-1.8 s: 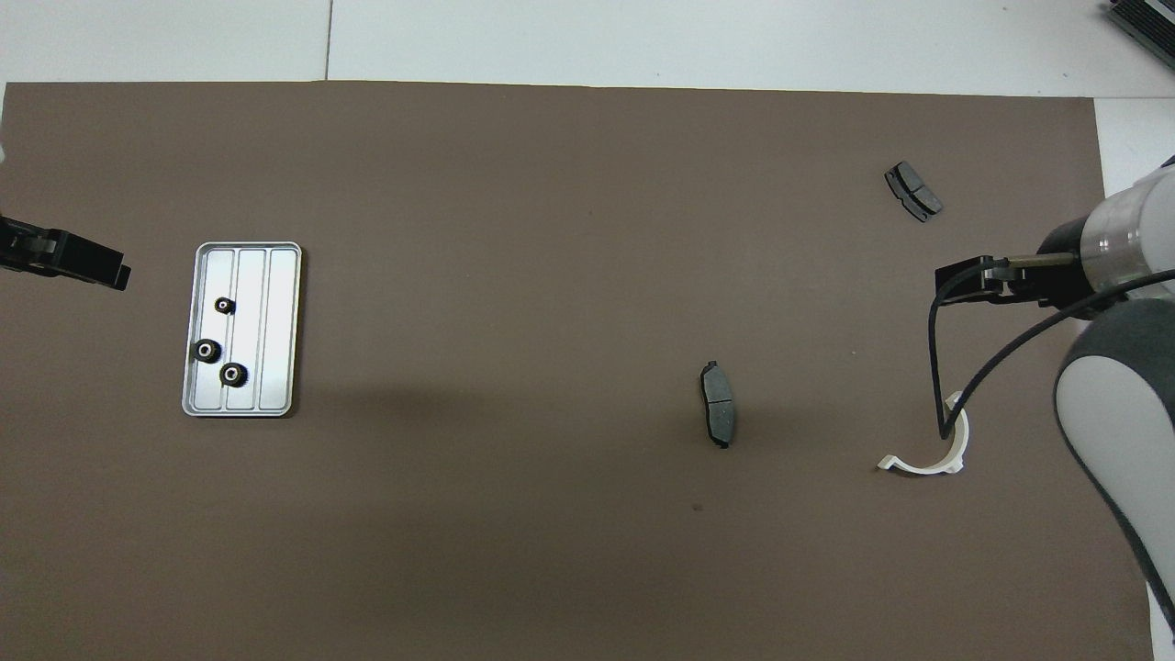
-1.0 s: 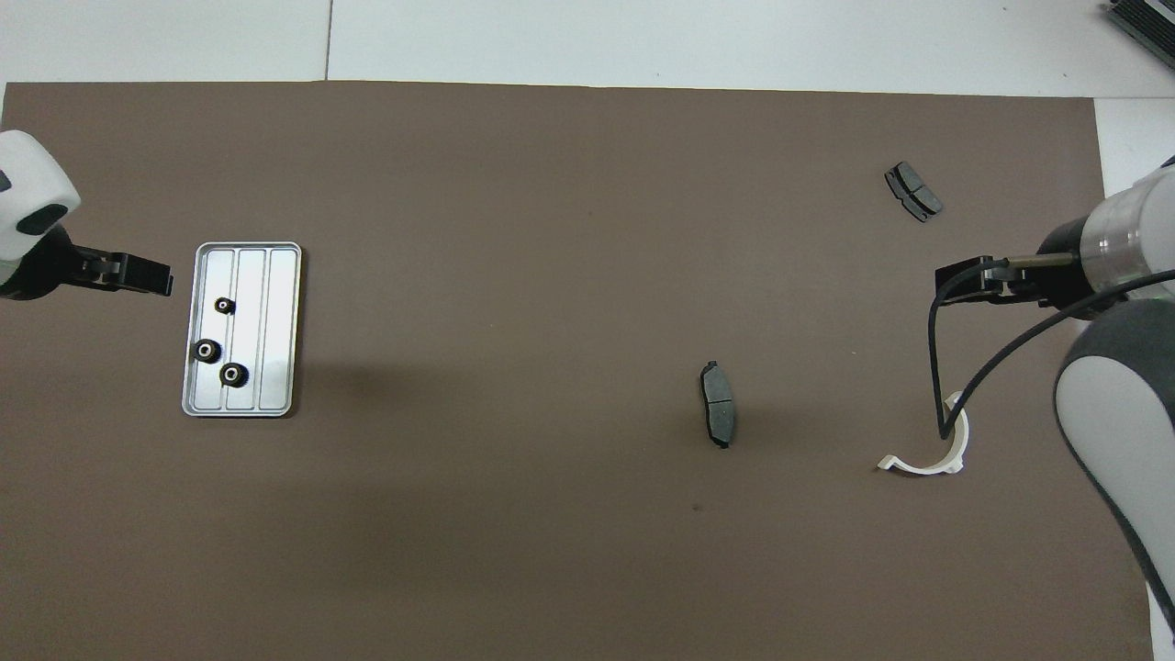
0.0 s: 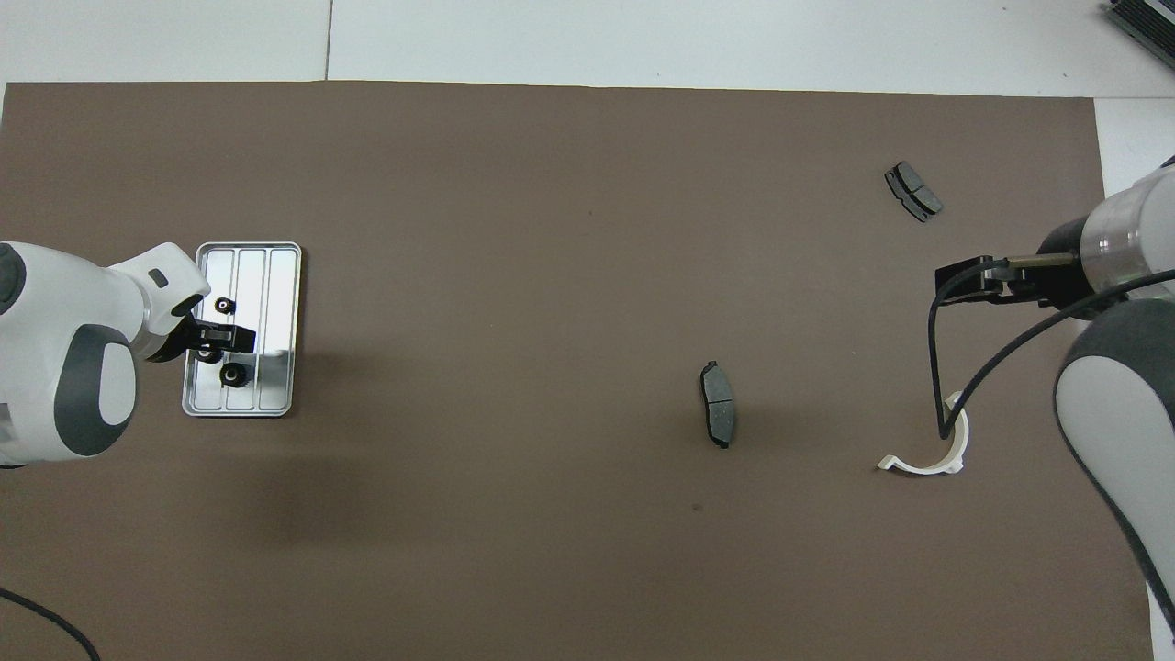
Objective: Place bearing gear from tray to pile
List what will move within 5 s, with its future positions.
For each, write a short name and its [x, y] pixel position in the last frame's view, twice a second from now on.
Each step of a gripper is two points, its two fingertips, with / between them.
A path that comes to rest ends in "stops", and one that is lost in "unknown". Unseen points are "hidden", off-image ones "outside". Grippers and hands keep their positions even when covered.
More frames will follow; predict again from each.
large black bearing gear: [233, 375] [233, 375] [233, 375] [235, 373] [257, 351] [362, 324] [531, 370] [541, 391] [543, 410] stops
robot's left gripper: [243, 343]/[188, 339] [248, 372]/[203, 369] [251, 379]/[211, 378] [249, 381]/[223, 381] [241, 361]/[219, 361] [356, 326]/[334, 329] [509, 368]/[488, 372] [564, 393]/[525, 397] [489, 309]/[427, 327] [298, 271]/[233, 280] [238, 288]/[178, 290]
robot's right gripper: [1039, 295]/[945, 294] [1039, 295]/[945, 294] [1039, 295]/[945, 294] [1039, 295]/[945, 294] [1039, 295]/[945, 294] [1039, 295]/[945, 294] [1039, 295]/[945, 294] [1039, 295]/[945, 294] [1039, 295]/[945, 294] [1038, 301]/[944, 301] [925, 308]/[833, 310]

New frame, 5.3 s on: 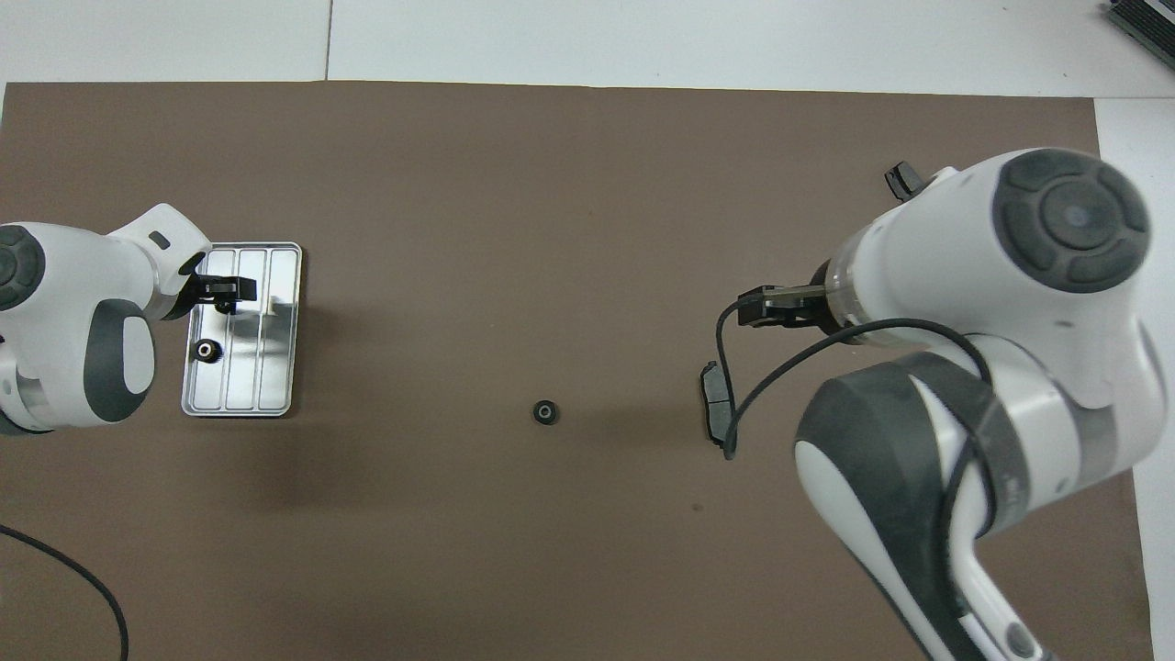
large black bearing gear: [543, 411] [543, 411] hidden hidden hidden hidden hidden hidden hidden [892, 246] [892, 246]
small black bearing gear: [224, 305] [224, 305] [224, 305] [228, 301] [273, 271] [380, 270] [475, 292] [564, 348] [562, 367] [535, 384] [532, 386]
robot's left gripper: [245, 290]/[196, 291] [248, 295]/[208, 296] [236, 298]/[212, 299] [231, 296]/[213, 297] [274, 268]/[256, 271] [401, 279]/[384, 284] [453, 295]/[436, 300] [538, 355]/[521, 358] [550, 359]/[494, 368] [379, 277]/[324, 292] [241, 299]/[185, 304]
robot's right gripper: [794, 322]/[711, 322] [661, 343]/[588, 340] [589, 381]/[523, 379] [571, 395]/[517, 394] [561, 408]/[519, 407] [560, 411]/[531, 411] [616, 351]/[592, 349] [784, 271]/[760, 270] [888, 251]/[865, 249] [913, 247]/[879, 243] [908, 224]/[844, 219]

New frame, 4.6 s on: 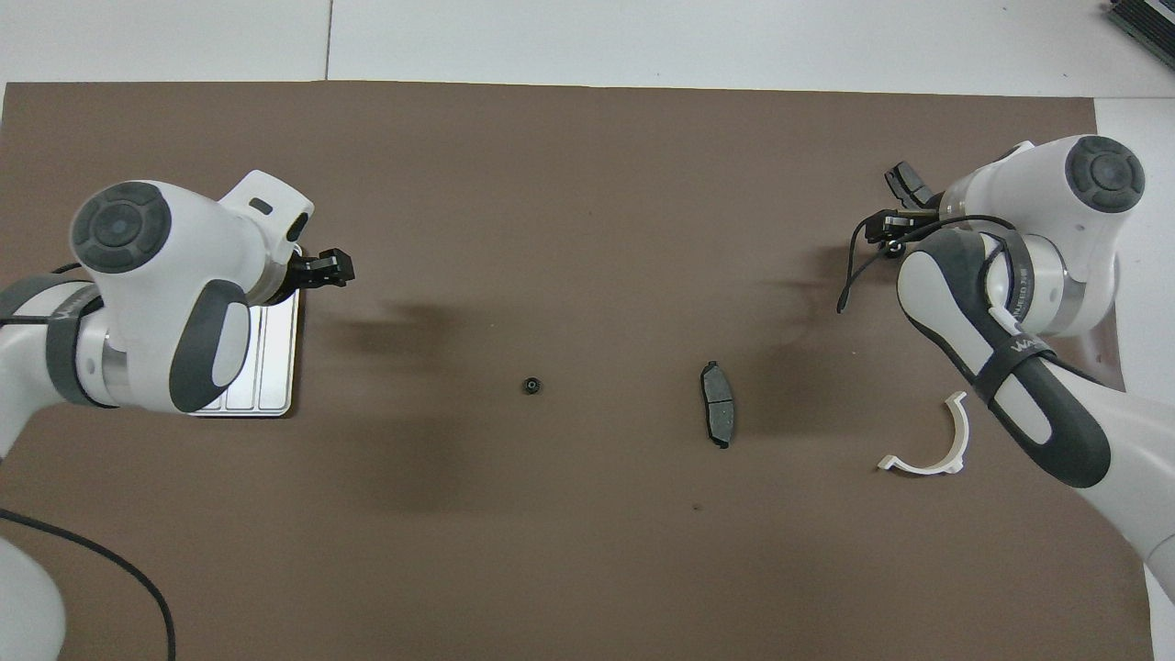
large black bearing gear: hidden hidden [208, 349] [208, 349] [209, 348] [213, 345] [220, 334] [309, 294] [425, 294] [517, 333] [538, 353]
robot's left gripper: [338, 274]/[282, 288] [225, 310]/[170, 315] [220, 325]/[167, 340] [225, 318]/[181, 348] [224, 323]/[192, 348] [221, 330]/[200, 346] [239, 291]/[218, 306] [316, 266]/[294, 277] [459, 302]/[435, 309] [540, 347]/[494, 354] [489, 302]/[419, 317]
robot's right gripper: [919, 242]/[874, 238] [881, 226]/[817, 220] [731, 265]/[664, 255] [608, 339]/[541, 331] [569, 377]/[508, 370] [557, 388]/[511, 384] [551, 386]/[519, 383] [547, 379]/[531, 378] [667, 313]/[650, 310] [819, 337]/[802, 335] [902, 358]/[886, 358]

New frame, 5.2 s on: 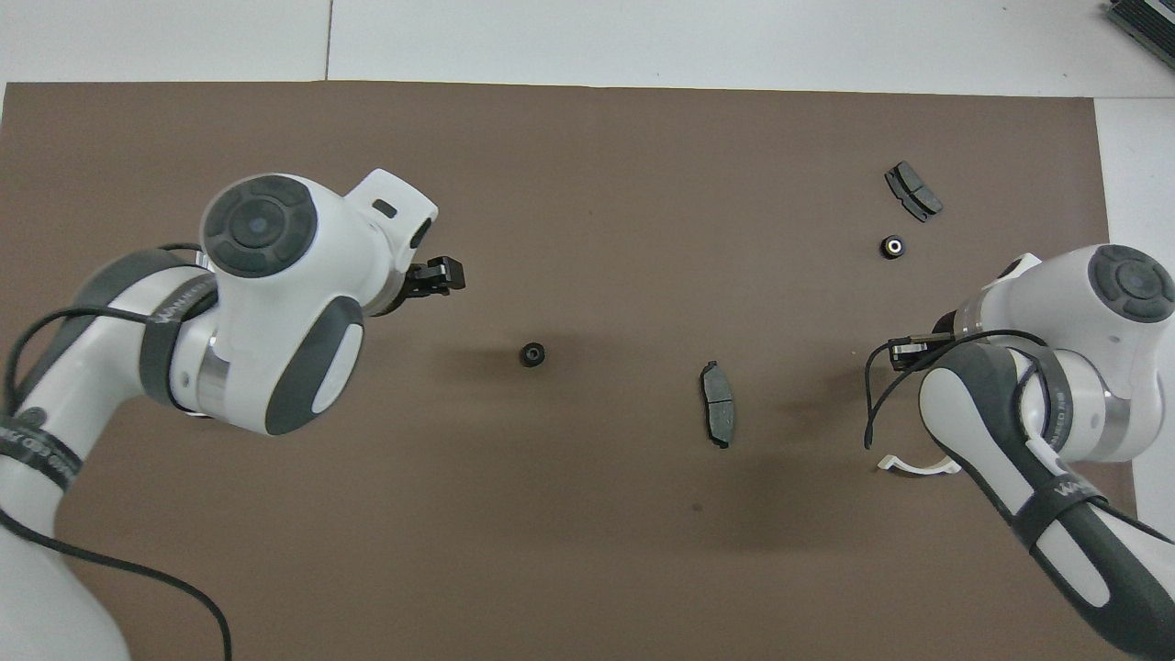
robot's left gripper: [424, 280]/[349, 293] [251, 283]/[170, 283] [140, 313]/[40, 315] [101, 331]/outside [127, 317]/[20, 312] [139, 335]/[35, 331] [138, 335]/[34, 330] [123, 334]/[18, 332] stops
robot's right gripper: [914, 364]/[897, 365] [915, 373]/[885, 373] [914, 322]/[848, 329] [768, 312]/[698, 320] [635, 333]/[566, 335] [570, 350]/[508, 351] [560, 346]/[514, 347] [555, 346]/[523, 346] [558, 333]/[536, 334] [680, 273]/[656, 271] [793, 272]/[770, 273]

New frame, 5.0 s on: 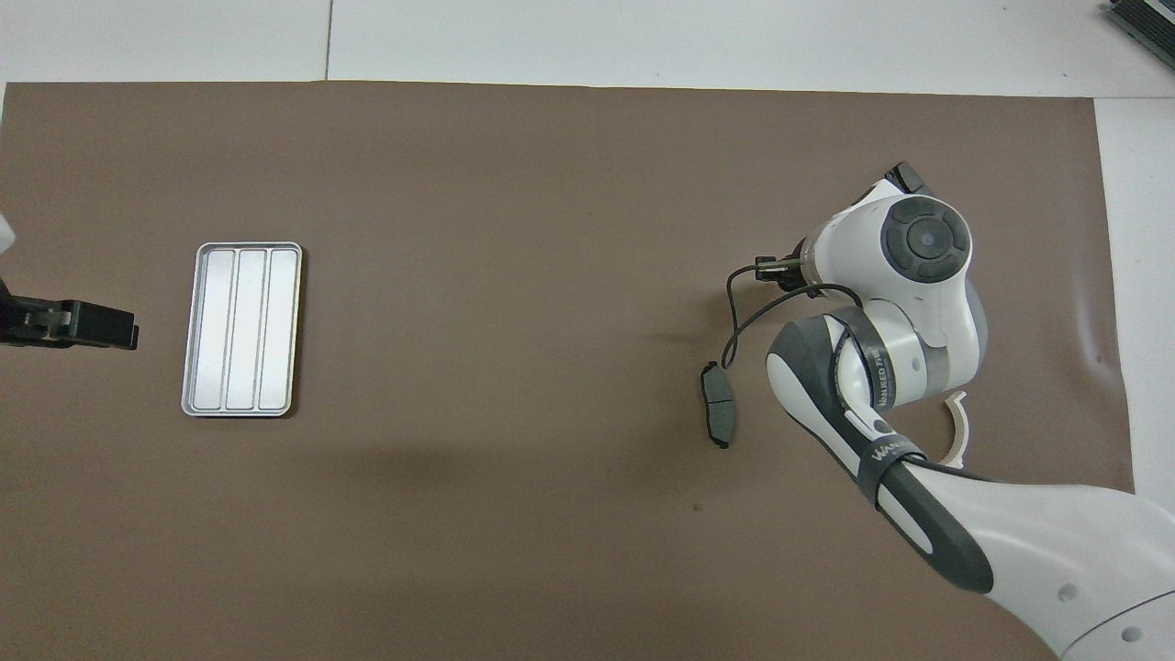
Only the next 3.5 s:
robot's left gripper: [123, 335]/[18, 332] [122, 333]/[21, 335] [131, 335]/[32, 346] [137, 349]/[40, 361] stops
robot's right gripper: [799, 273]/[776, 273] [833, 273]/[802, 272] [871, 257]/[804, 256] [976, 270]/[891, 262] [1076, 304]/[976, 292] [1099, 298]/[996, 287] [1085, 305]/[984, 295] unknown

